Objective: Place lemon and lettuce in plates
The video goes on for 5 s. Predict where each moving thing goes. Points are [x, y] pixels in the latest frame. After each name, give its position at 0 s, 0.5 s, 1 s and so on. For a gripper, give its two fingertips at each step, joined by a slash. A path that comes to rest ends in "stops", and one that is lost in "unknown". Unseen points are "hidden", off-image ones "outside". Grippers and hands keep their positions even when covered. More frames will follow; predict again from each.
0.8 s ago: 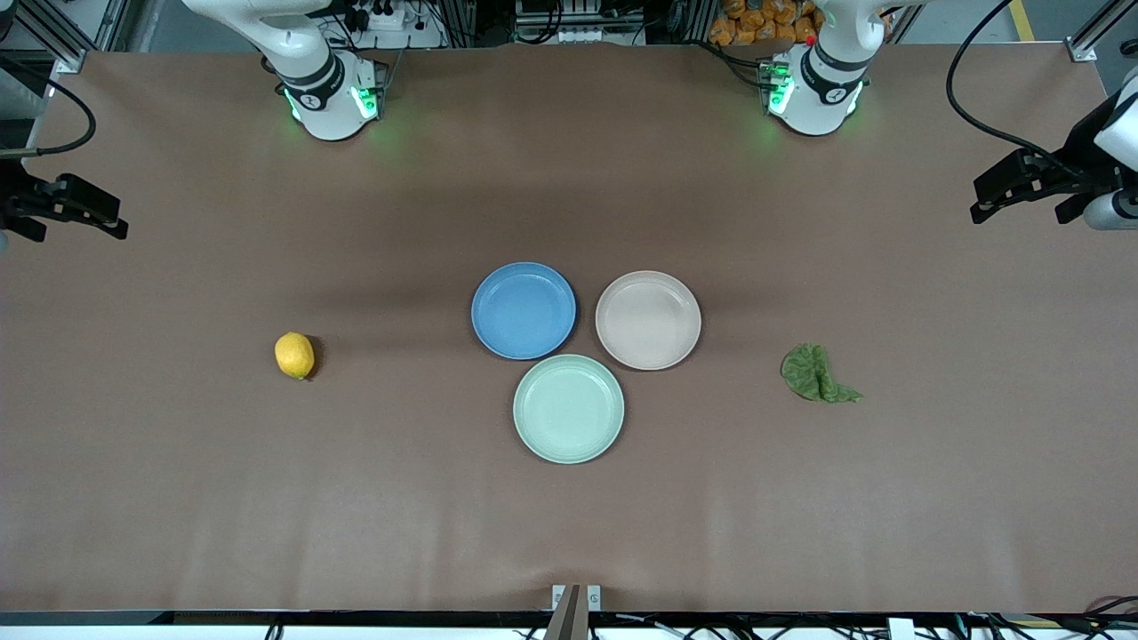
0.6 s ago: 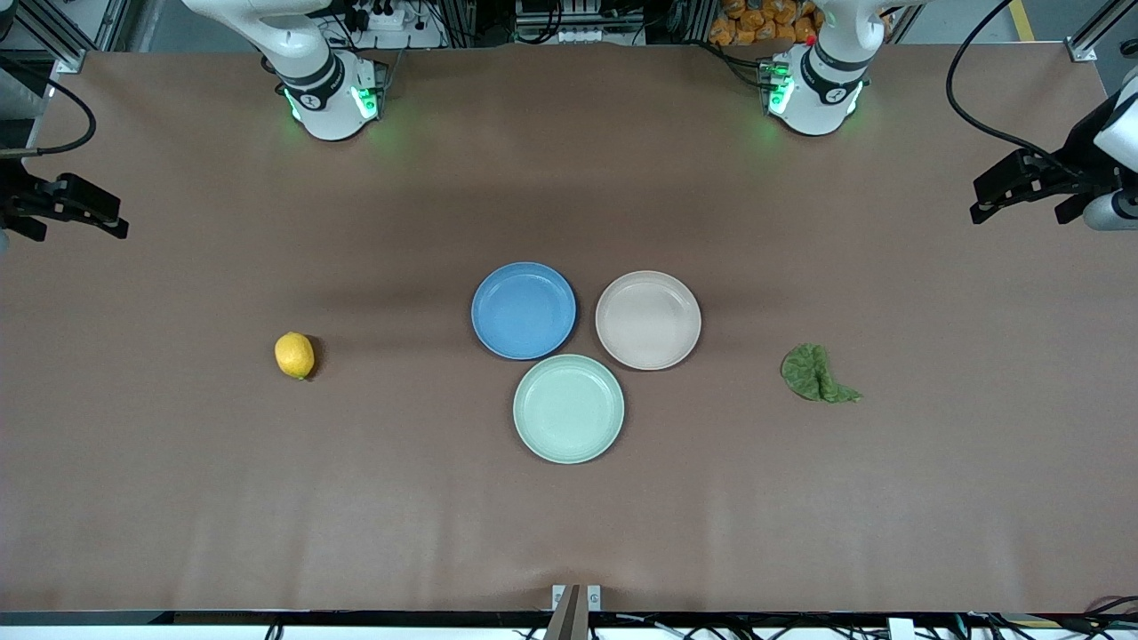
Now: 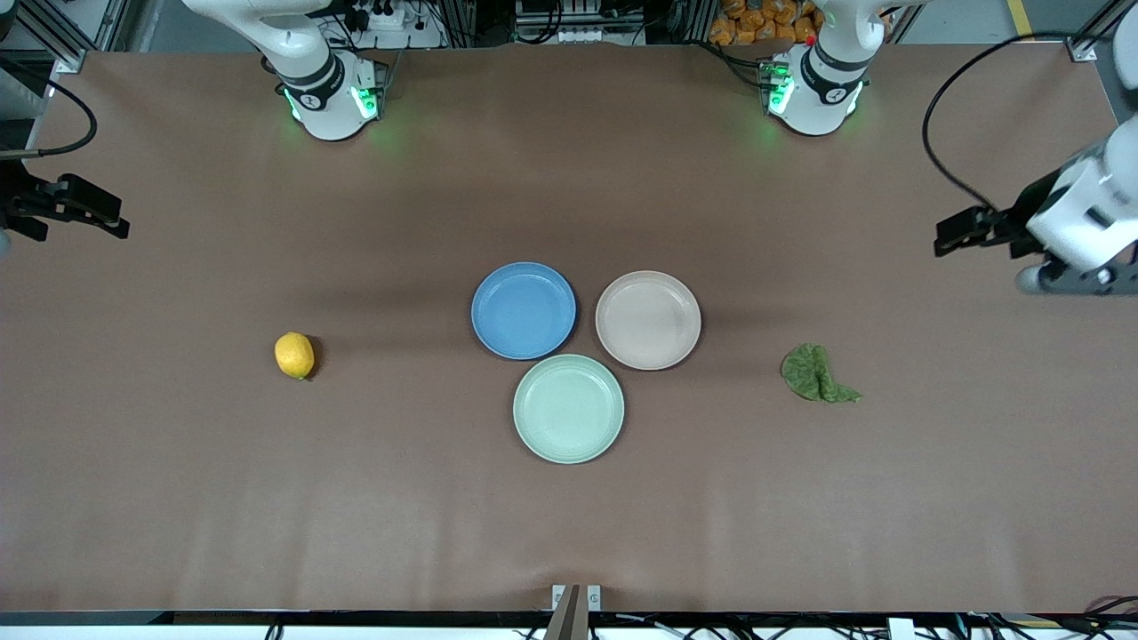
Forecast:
yellow lemon: [295, 356] [295, 356] [295, 356] [295, 356] [295, 356] [296, 356] [297, 357] [300, 358] [307, 360] [336, 360] [416, 347]
green lettuce leaf: [816, 375] [816, 375] [816, 375] [816, 376] [816, 376] [817, 379] [819, 385] [794, 379] [740, 361] [667, 326] [648, 313]
robot's left gripper: [940, 250]/[1009, 251] [898, 287]/[959, 288] [862, 319]/[915, 318] [816, 347]/[865, 341] [796, 358]/[843, 351] [796, 365]/[830, 359] [816, 369]/[817, 368] [804, 360]/[805, 360] [732, 339]/[732, 339] [659, 309]/[660, 309] [634, 311]/[652, 298]
robot's right gripper: [50, 234]/[125, 232] [84, 250]/[153, 247] [159, 309]/[219, 305] [211, 338]/[264, 334] [246, 348]/[295, 344] [271, 352]/[317, 347] [281, 354]/[327, 349] [294, 357]/[322, 353] [293, 356]/[321, 352] [329, 356]/[357, 351] [403, 350]/[432, 346]

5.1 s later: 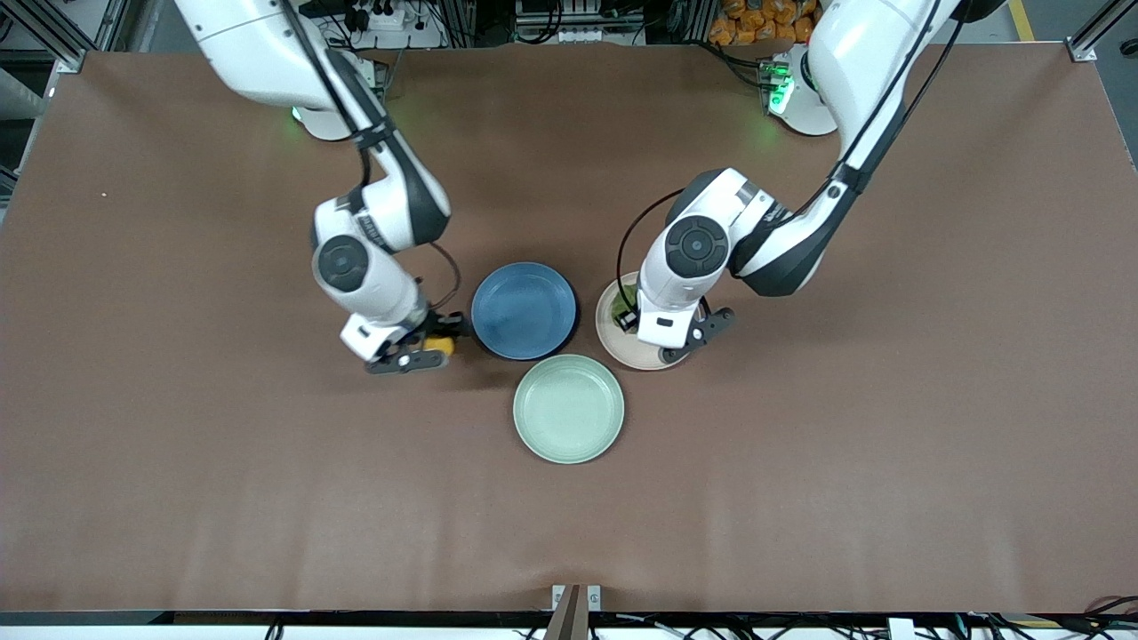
yellow lemon: [437, 343] [492, 320] [513, 316] stops
robot's left gripper: [633, 321]/[659, 303] [677, 345]/[728, 318] [798, 341]/[860, 321] [874, 309]/[942, 297] [922, 269]/[992, 261] [946, 226]/[1023, 223] [945, 223]/[1021, 223] [938, 223]/[1014, 224] [945, 225]/[1021, 225] stops
robot's right gripper: [425, 343]/[453, 340] [479, 315]/[507, 313] [503, 308]/[530, 306] [507, 315]/[537, 313] [496, 321]/[541, 319] [451, 336]/[501, 334] [334, 372]/[387, 361] [232, 379]/[288, 364] [173, 341]/[232, 327] [140, 293]/[201, 280] [117, 262]/[179, 252]

